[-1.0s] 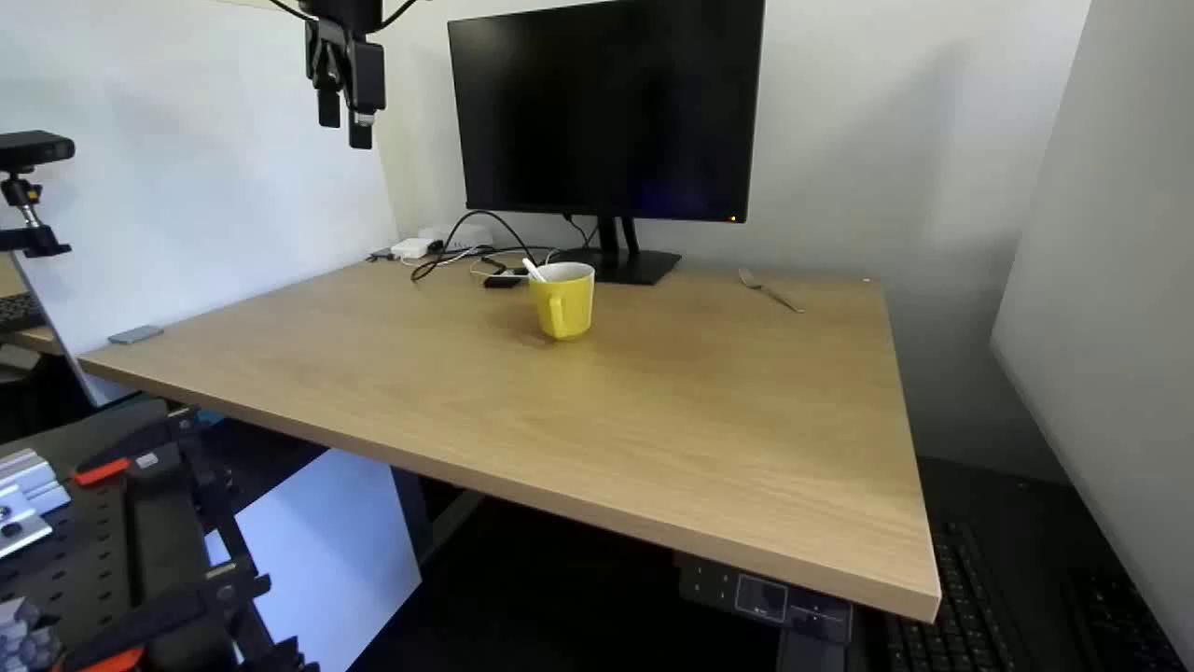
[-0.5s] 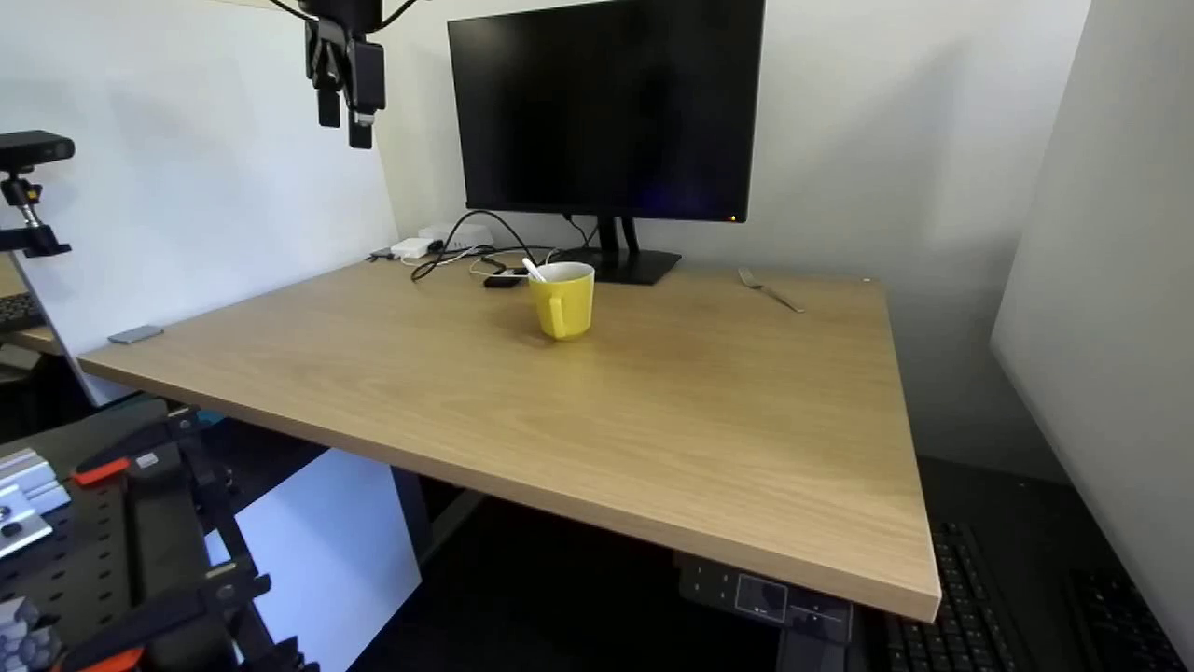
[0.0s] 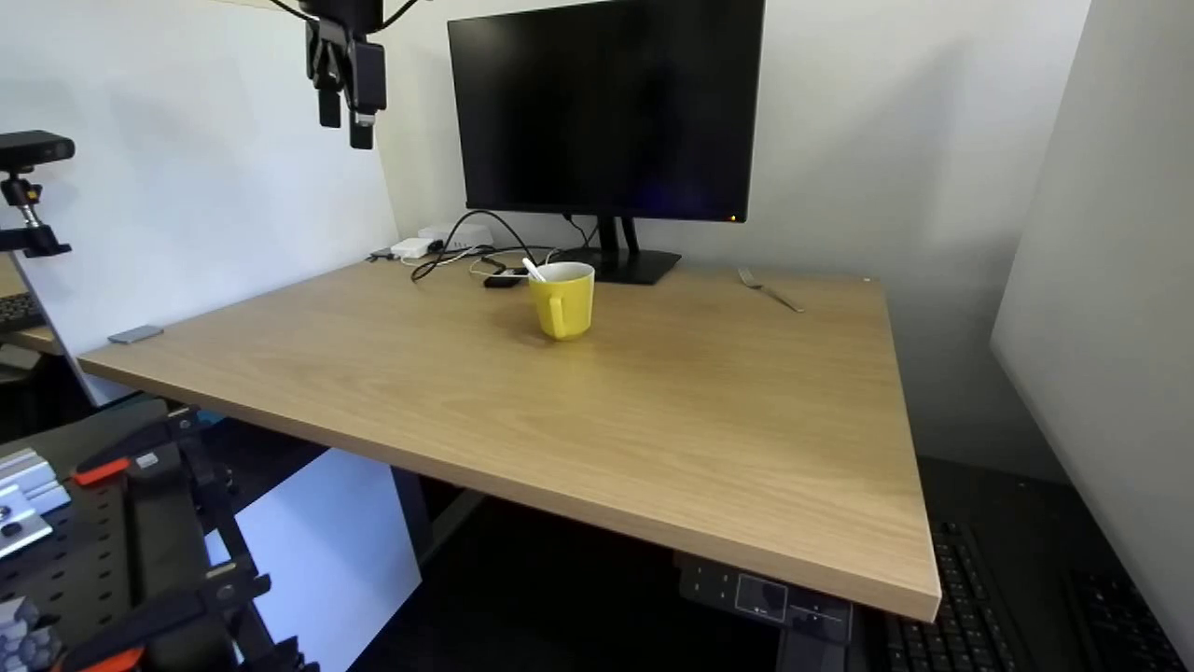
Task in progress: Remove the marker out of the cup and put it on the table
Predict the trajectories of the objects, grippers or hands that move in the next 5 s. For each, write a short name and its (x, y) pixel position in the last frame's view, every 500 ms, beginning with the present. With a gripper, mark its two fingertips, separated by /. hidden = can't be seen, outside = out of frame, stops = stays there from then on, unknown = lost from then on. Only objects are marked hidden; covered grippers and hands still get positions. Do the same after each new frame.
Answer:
gripper: (364, 147)/(332, 127) (414, 153)/(387, 134) (460, 176)/(444, 156) (480, 191)/(472, 172) (488, 200)/(487, 182) (488, 212)/(491, 194) (501, 229)/(504, 212) (507, 240)/(510, 222) (515, 263)/(516, 243) (522, 280)/(522, 260) (522, 285)/(521, 267)

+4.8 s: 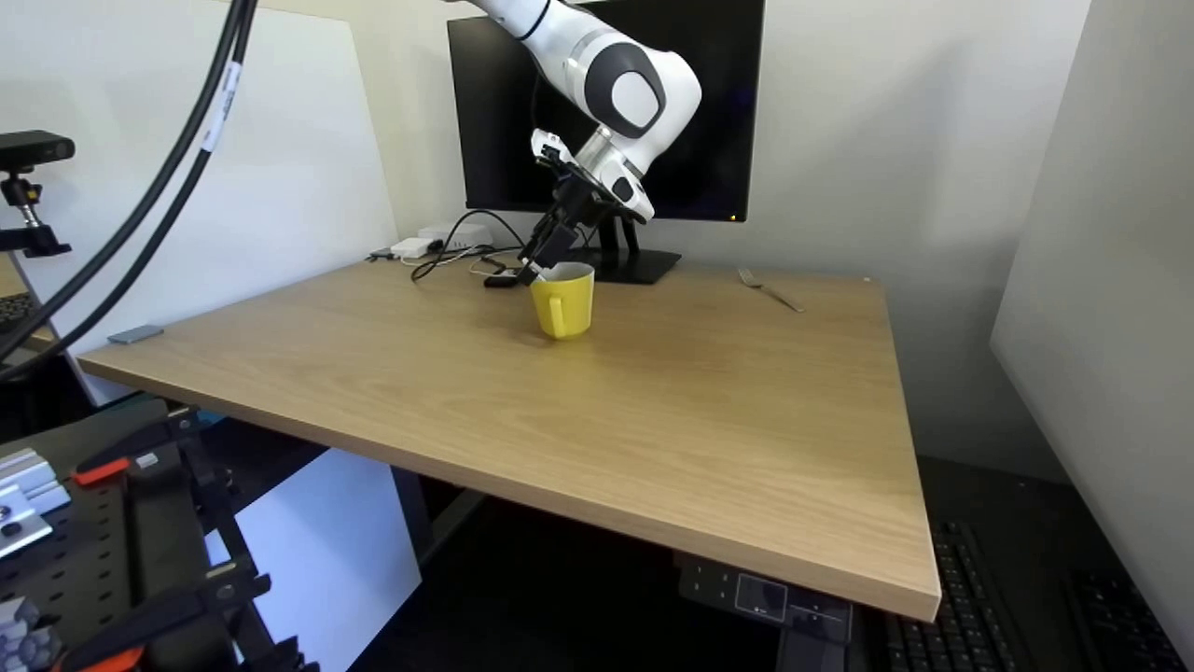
white marker with black cap: (550, 293) (552, 295) (555, 295) (559, 278) (552, 225) (545, 172) (511, 144) (470, 168) (430, 233) (415, 285) (439, 291)
gripper: (523, 285)/(522, 265) (517, 290)/(516, 277) (513, 287)/(513, 285) (518, 271)/(518, 268) (517, 211)/(517, 209) (508, 166)/(506, 164) (479, 139)/(475, 138) (434, 160)/(429, 160) (385, 256)/(380, 254) (373, 301)/(368, 300) (407, 311)/(402, 310)

